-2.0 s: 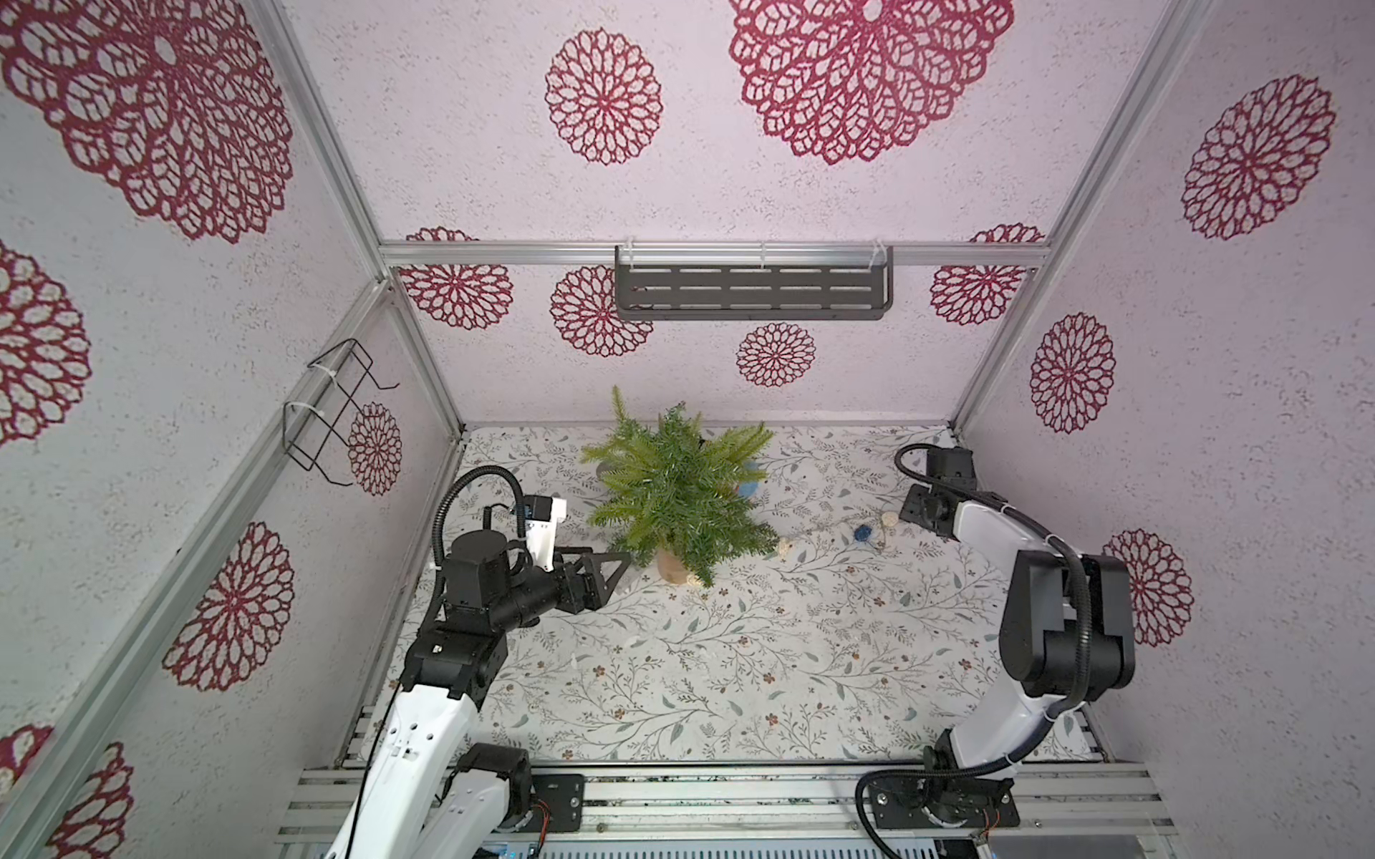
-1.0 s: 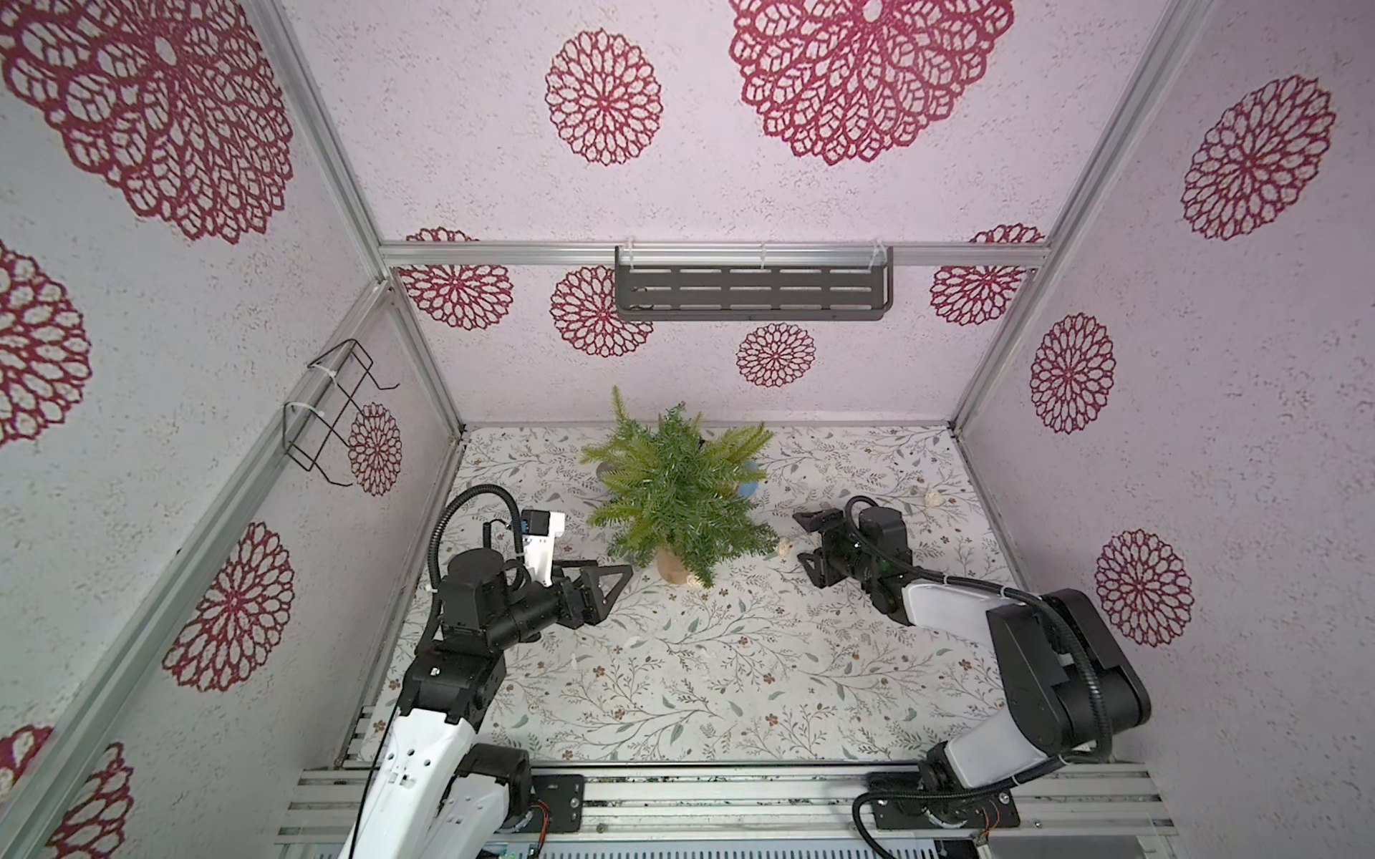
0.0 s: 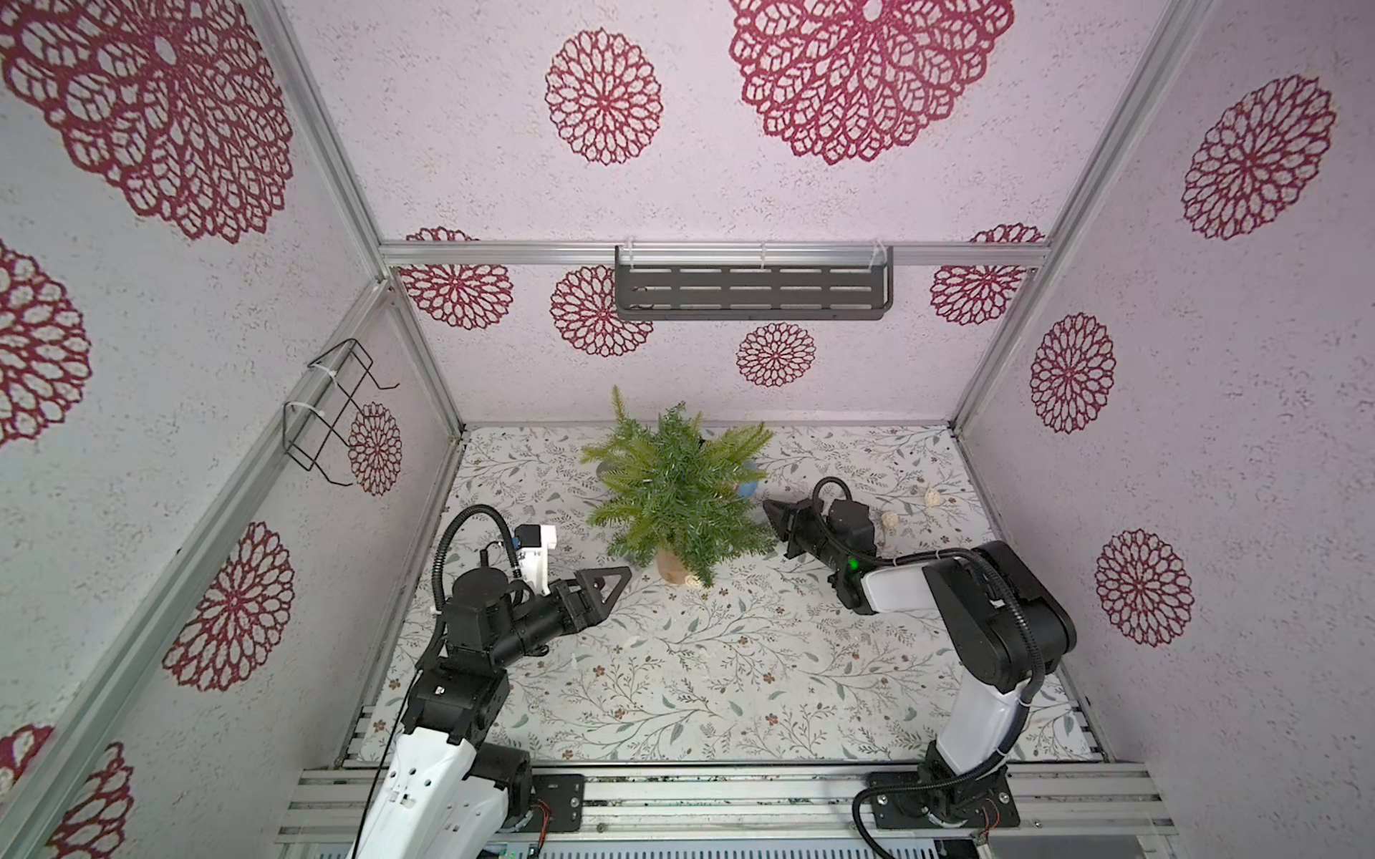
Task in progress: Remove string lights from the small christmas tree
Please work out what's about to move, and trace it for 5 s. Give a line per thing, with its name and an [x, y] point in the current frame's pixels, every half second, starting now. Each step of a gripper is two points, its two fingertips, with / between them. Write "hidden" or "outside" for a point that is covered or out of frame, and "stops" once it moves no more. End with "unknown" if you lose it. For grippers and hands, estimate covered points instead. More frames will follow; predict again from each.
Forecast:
string lights with blue and cream balls: [812, 539] [805, 540] [792, 543] [788, 546] [775, 557] [770, 560] [767, 559] [763, 566] [754, 580] [743, 581] [734, 596]
robot's left gripper: [605, 582]/[630, 573] [631, 586]/[654, 574] [635, 582]/[658, 569] [633, 580]/[657, 568] [633, 578]/[657, 567] [633, 579]/[657, 568] [632, 578]/[659, 570] [628, 578]/[657, 571] [628, 576]/[658, 568] [639, 582]/[666, 575] [652, 600]/[675, 588]
robot's right gripper: [767, 500]/[766, 504] [774, 474]/[774, 476] [775, 472]/[774, 473] [783, 469]/[783, 471] [788, 496]/[789, 497] [784, 519]/[784, 520] [776, 494]/[777, 495] [782, 503]/[783, 504] [781, 523]/[782, 524] [745, 536]/[746, 536] [720, 550]/[721, 550]

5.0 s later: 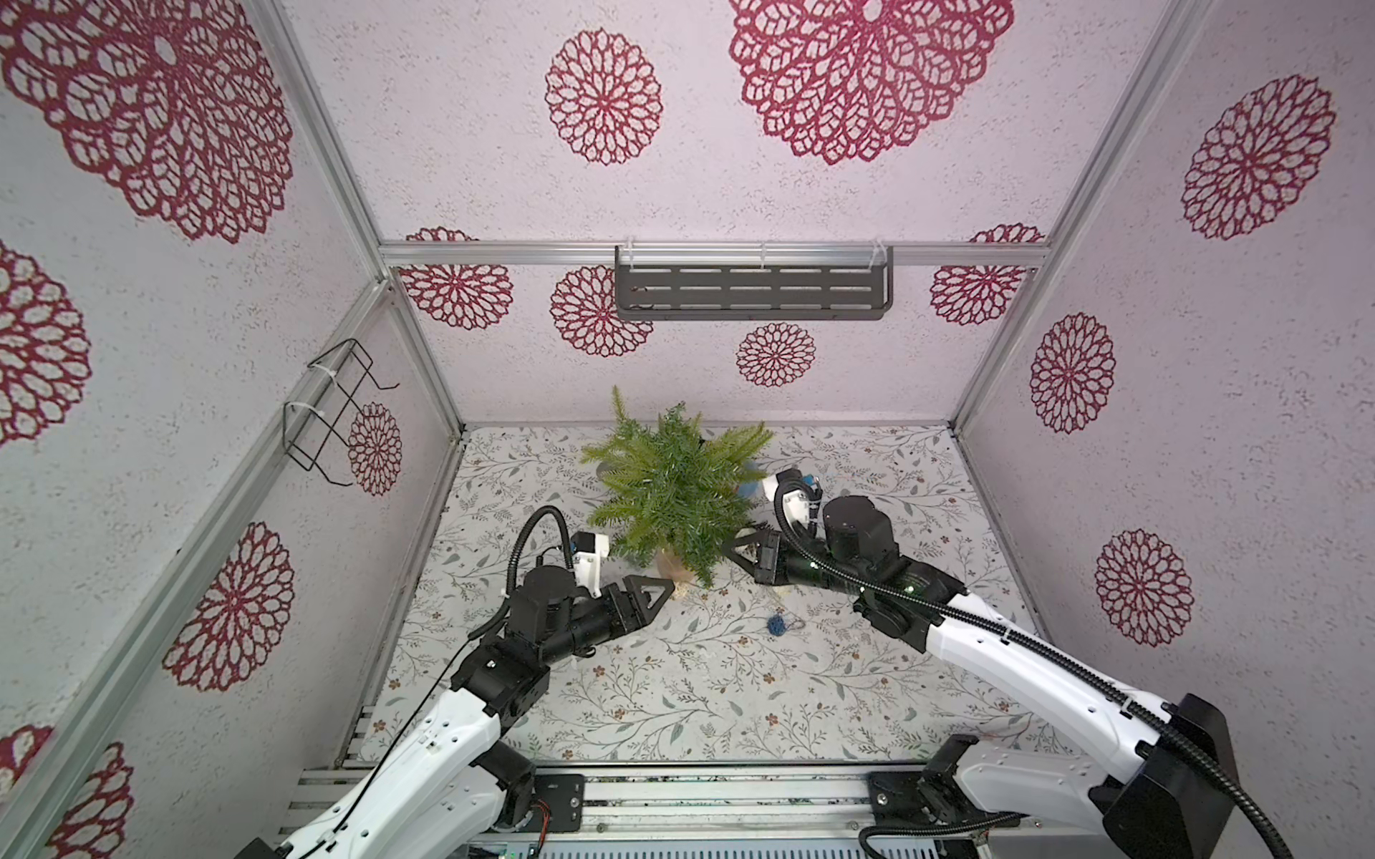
robot's left gripper: [650, 598]/[674, 587] [665, 604]/[687, 590] [671, 575]/[687, 564] [682, 572]/[694, 564] [675, 576]/[687, 568] [672, 578]/[681, 573] [669, 578]/[680, 571] [676, 571]/[683, 568] [676, 567]/[677, 567] [665, 565]/[666, 564] [661, 551]/[663, 550]
robot's right gripper: [722, 549]/[723, 549] [704, 556]/[705, 556] [708, 556]/[709, 555] [708, 555]/[709, 555] [705, 559]/[706, 558] [702, 561]/[703, 561] [699, 561]/[700, 560] [697, 562]/[698, 561] [697, 560]/[698, 560] [699, 559]/[700, 558] [707, 578]/[708, 577]

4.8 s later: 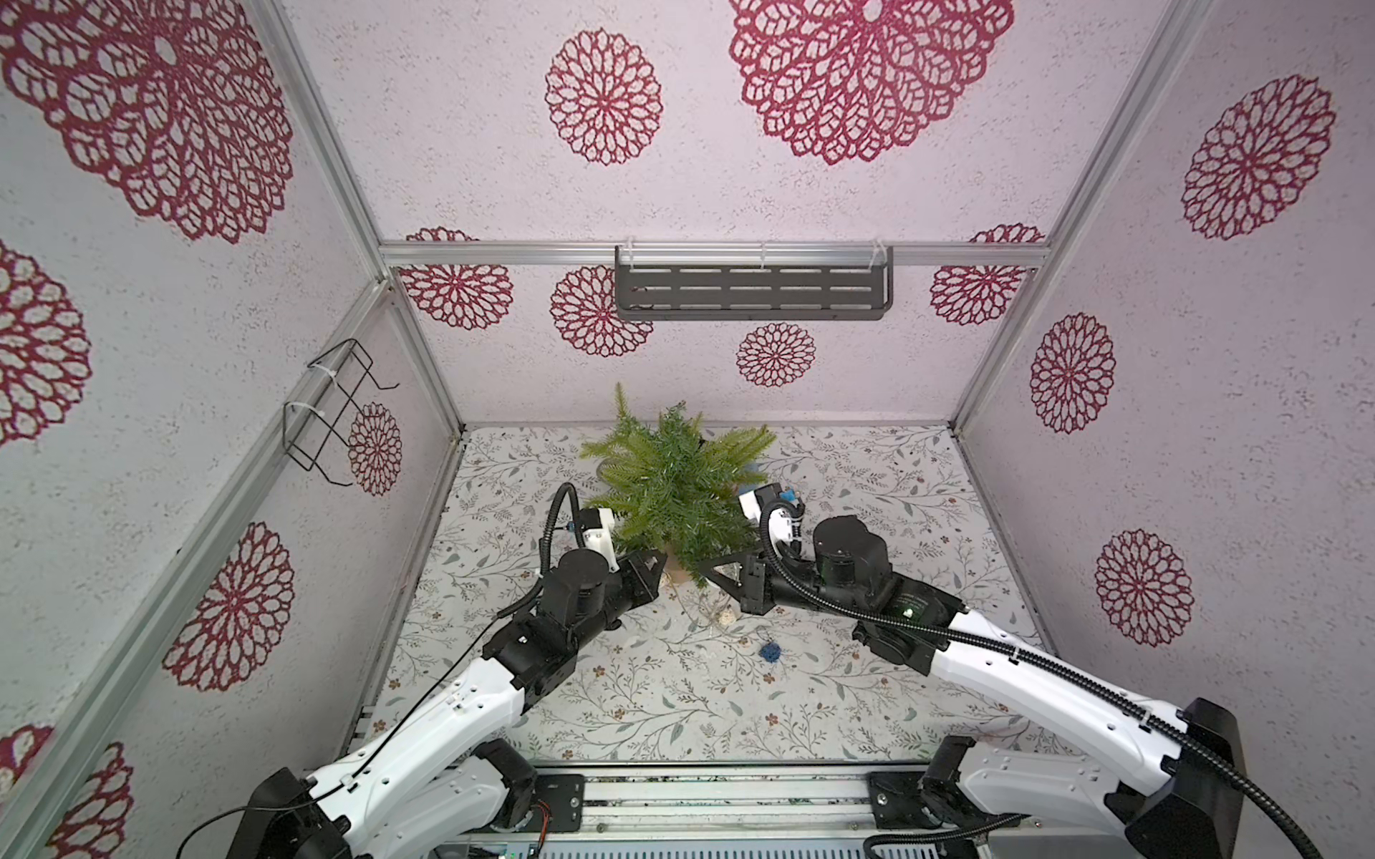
robot's left gripper: [662, 554]/[663, 553] [660, 550]/[661, 549] [660, 541]/[662, 541] [659, 542]/[660, 542] [647, 545]/[648, 545] [635, 545]/[637, 545] [627, 529]/[628, 528] [627, 516]/[629, 516] [602, 517]/[604, 517] [599, 525]/[601, 525] [594, 535]/[596, 535]
robot's right gripper: [701, 569]/[702, 568] [721, 608]/[733, 605] [733, 613]/[766, 610] [727, 622]/[770, 617] [721, 628]/[758, 622] [708, 621]/[743, 614] [705, 609]/[739, 602] stops

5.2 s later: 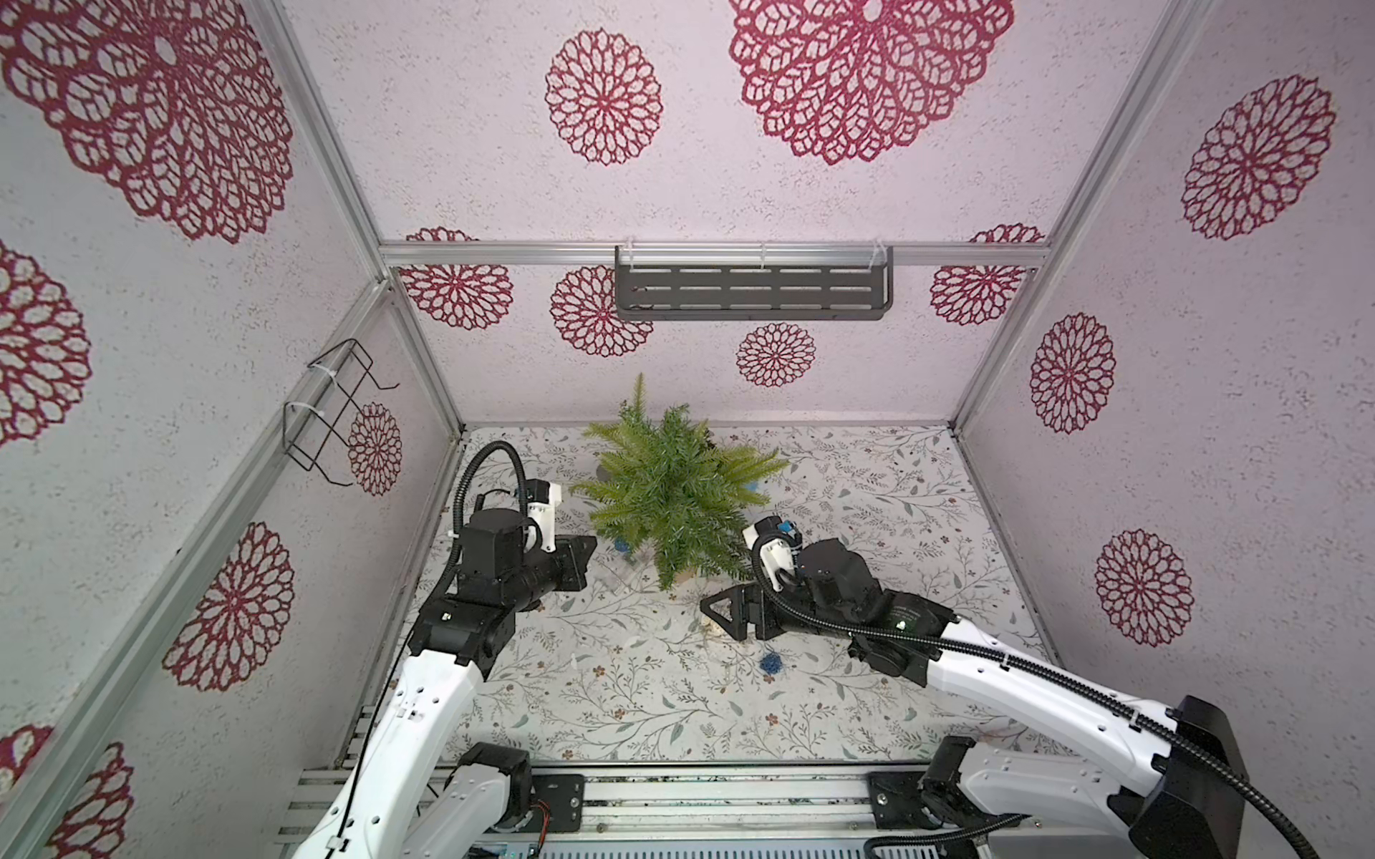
string lights with blue and cream balls: [696, 608] [696, 608] [693, 605] [684, 603] [674, 596] [678, 602] [707, 613] [736, 624] [758, 631] stops
robot's left gripper: [593, 541]/[595, 541] [590, 547]/[591, 547] [584, 520]/[585, 520] [571, 511]/[572, 510] [551, 519]/[552, 518] [579, 555]/[581, 554] [659, 600]/[661, 599] [767, 607]/[768, 608] [790, 602]/[803, 608] [763, 597]/[789, 610] [716, 548]/[745, 559]
robot's right gripper: [701, 607]/[736, 597] [701, 607]/[736, 597] [702, 606]/[737, 596] [703, 605]/[737, 595] [704, 604]/[738, 593] [712, 598]/[749, 586] [762, 549]/[805, 545] [798, 528]/[843, 532] [807, 528]/[853, 535] [815, 530]/[864, 539] [864, 505]/[927, 522]

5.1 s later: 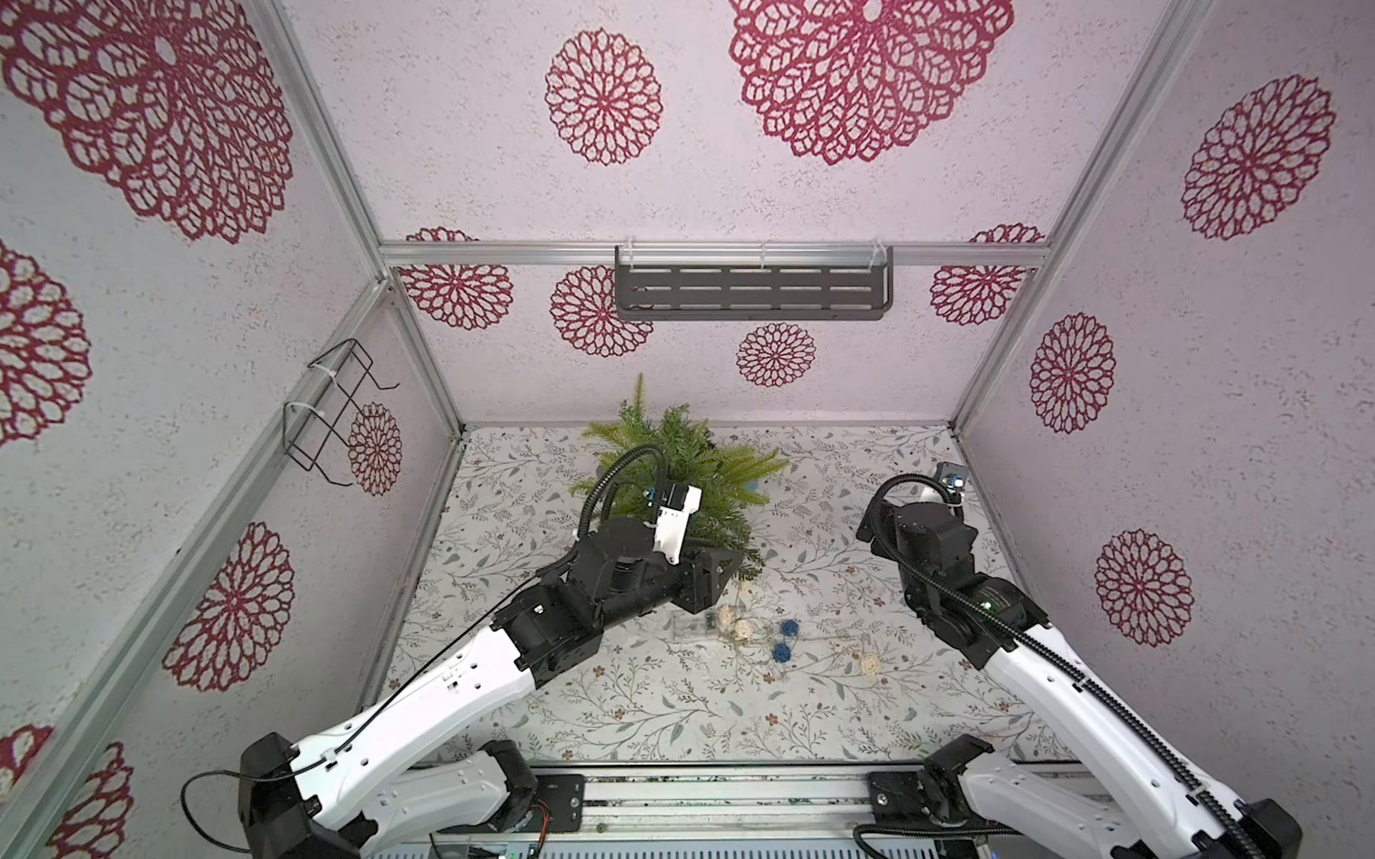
robot's left gripper: [713, 546]/[742, 557] [697, 566]/[725, 577] [691, 567]/[719, 576] [674, 579]/[703, 589] [570, 602]/[612, 593] [501, 595]/[543, 573] [453, 571]/[493, 549] [473, 545]/[513, 533] [481, 524]/[532, 515] stops
robot's right gripper: [876, 501]/[940, 520] [917, 554]/[974, 580] [891, 550]/[948, 561] [903, 541]/[960, 555] [902, 541]/[959, 555] [902, 541]/[959, 555] [902, 541]/[959, 555] [893, 542]/[949, 552] [881, 542]/[936, 546] stops

